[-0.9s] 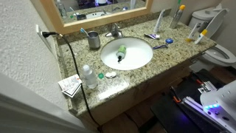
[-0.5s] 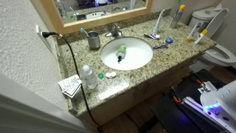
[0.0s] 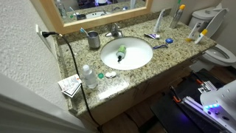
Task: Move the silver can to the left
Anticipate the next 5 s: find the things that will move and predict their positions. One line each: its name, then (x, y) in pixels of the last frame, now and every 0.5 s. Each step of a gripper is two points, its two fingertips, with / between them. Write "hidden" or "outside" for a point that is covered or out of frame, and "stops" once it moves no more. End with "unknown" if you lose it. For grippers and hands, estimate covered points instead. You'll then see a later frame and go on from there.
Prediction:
silver spray can with orange cap: (177, 17) (177, 17) (177, 17) (177, 17) (177, 17) (177, 17) (177, 17) (177, 17) (176, 17) (173, 5) (169, 1)
gripper: outside outside outside (187, 6)/(178, 1) (185, 8)/(176, 3) (186, 13)/(178, 9) (184, 14)/(176, 9) (183, 14)/(176, 10) (181, 14)/(177, 12) outside outside

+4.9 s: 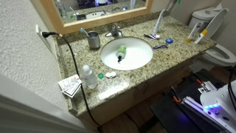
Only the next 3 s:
silver spray can with orange cap: (172, 1) (152, 0) (150, 0) (145, 9) (141, 17) (138, 22) (136, 22)
gripper: outside outside outside (149, 7)/(142, 5) (147, 11)/(141, 9) (141, 19)/(135, 17) (141, 18)/(134, 16)

